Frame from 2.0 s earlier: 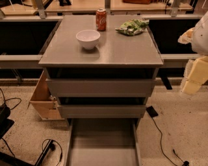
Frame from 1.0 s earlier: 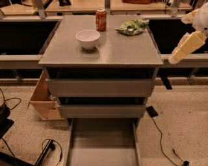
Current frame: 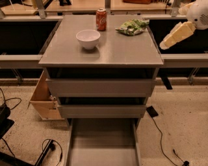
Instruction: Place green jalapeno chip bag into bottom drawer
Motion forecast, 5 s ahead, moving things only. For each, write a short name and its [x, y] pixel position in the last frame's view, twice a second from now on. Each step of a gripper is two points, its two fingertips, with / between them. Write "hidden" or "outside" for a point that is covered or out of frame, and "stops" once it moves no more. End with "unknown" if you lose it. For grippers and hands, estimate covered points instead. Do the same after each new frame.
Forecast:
robot gripper: [162, 46]/[180, 11] [147, 35]/[166, 6] [135, 32]/[154, 6] [125, 31]/[144, 8] [119, 31]/[137, 11] [115, 33]/[132, 13] [116, 33]/[132, 16] [122, 29]/[125, 23] [125, 27]/[123, 25] stops

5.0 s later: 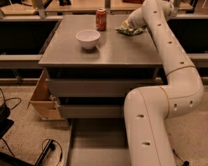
robot gripper: [125, 26]/[124, 24] [125, 28]/[128, 22] [120, 32]/[134, 17] [119, 35]/[134, 19] [120, 34]/[133, 21] [124, 31]/[131, 24] [127, 28]/[128, 26] [127, 28]/[128, 26] [127, 28]/[128, 26] [125, 28]/[127, 24] [117, 26]/[124, 18]

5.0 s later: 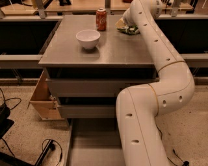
green jalapeno chip bag: [133, 27] [132, 27] [132, 27] [131, 27] [131, 27] [131, 26] [134, 23] [148, 22] [170, 16] [183, 11] [188, 18]
robot gripper: [117, 26]/[124, 18] [113, 32]/[126, 19] [112, 35]/[128, 19] [116, 32]/[124, 23] [121, 29]/[123, 26] [123, 26]/[124, 24] [126, 21]/[127, 19] [139, 19]/[141, 16] [158, 11]/[160, 8] [172, 7]/[174, 3] [177, 14]/[179, 10]

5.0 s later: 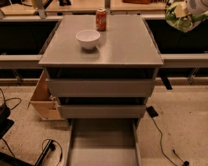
green jalapeno chip bag: [188, 18] [188, 24] [190, 41] [183, 79] [172, 92] [164, 97] [163, 100] [154, 118] [147, 129] [143, 137] [137, 138]
robot gripper: [177, 14]/[179, 10] [178, 20]/[180, 16] [182, 36]/[184, 31] [176, 73]/[177, 69] [166, 86]/[168, 82] [160, 90]/[161, 87] [159, 94]/[161, 90] [151, 112]/[153, 109] [146, 123]/[147, 121] [142, 131]/[143, 129] [136, 132]/[137, 130]

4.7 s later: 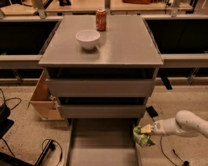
green jalapeno chip bag: [143, 137] [134, 139] [126, 142] [120, 144] [122, 145] [125, 145] [126, 151] [126, 156] stops
robot gripper: [141, 131]/[142, 129] [133, 133]/[134, 131] [125, 137]/[126, 135] [120, 141]/[121, 138] [119, 140]/[120, 138] [117, 140]/[119, 138] [116, 139]/[119, 137] [115, 139]/[120, 137] [120, 139]/[124, 136] [126, 139]/[130, 135] [133, 135]/[136, 130]

